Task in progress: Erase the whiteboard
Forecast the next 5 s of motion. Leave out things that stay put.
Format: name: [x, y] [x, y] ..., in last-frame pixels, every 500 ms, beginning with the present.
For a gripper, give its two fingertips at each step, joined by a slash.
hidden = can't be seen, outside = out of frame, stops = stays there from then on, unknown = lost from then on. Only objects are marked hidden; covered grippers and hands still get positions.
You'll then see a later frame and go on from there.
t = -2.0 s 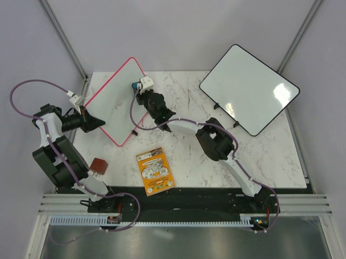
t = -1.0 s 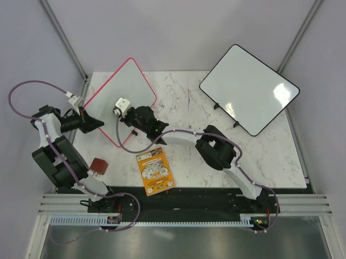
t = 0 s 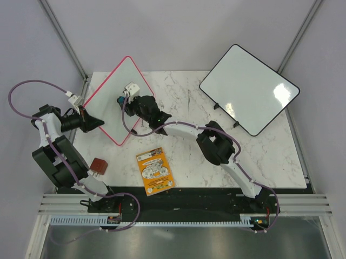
blue eraser: [121, 101] [122, 103] [118, 118] [119, 119] [135, 103] [140, 100] [130, 109] [120, 120] [119, 125] [133, 114] [136, 107]
robot's right gripper: [121, 103]/[124, 101] [123, 102]/[126, 99] [115, 127]/[117, 124] [115, 125]/[118, 123] [137, 101]/[140, 100] [137, 104]/[140, 103] [130, 114]/[133, 111] [122, 127]/[124, 124] [120, 131]/[122, 128] [132, 115]/[135, 113] [136, 107]/[139, 105]

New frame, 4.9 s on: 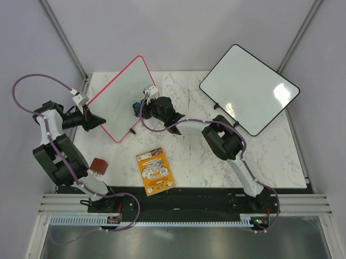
blue eraser: [137, 107] [134, 107] [122, 117] [114, 112] [106, 105] [115, 95] [127, 86] [144, 79] [126, 92] [112, 102] [125, 79]
robot's right gripper: [136, 108]/[139, 107] [132, 110]/[135, 108] [120, 121]/[123, 118] [117, 119]/[120, 116] [105, 109]/[107, 106] [110, 103]/[113, 100] [121, 91]/[125, 89] [143, 80]/[146, 79] [125, 95]/[128, 93] [111, 106]/[114, 103] [125, 82]/[128, 80]

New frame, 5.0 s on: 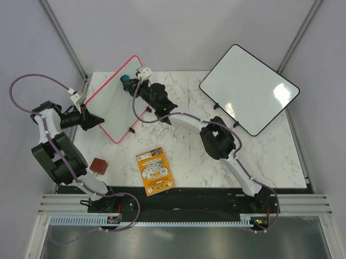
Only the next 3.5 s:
pink-framed whiteboard: [121, 99] [125, 100] [126, 103] [125, 106] [125, 106] stops
blue eraser: [125, 79] [152, 84] [170, 89] [173, 105] hidden hidden hidden [174, 119]
robot's left gripper: [104, 120]/[105, 120] [105, 120]/[105, 120] [105, 121]/[106, 121] [104, 123]/[105, 123] [104, 123]/[104, 124] [102, 124]/[105, 125] [100, 127]/[106, 129] [87, 127]/[97, 129]
robot's right gripper: [125, 82]/[128, 80] [151, 88]/[154, 87] [169, 92]/[173, 91] [173, 109]/[176, 108] [169, 112]/[173, 111] [168, 114]/[173, 113] [167, 115]/[174, 113] [166, 118]/[178, 115]

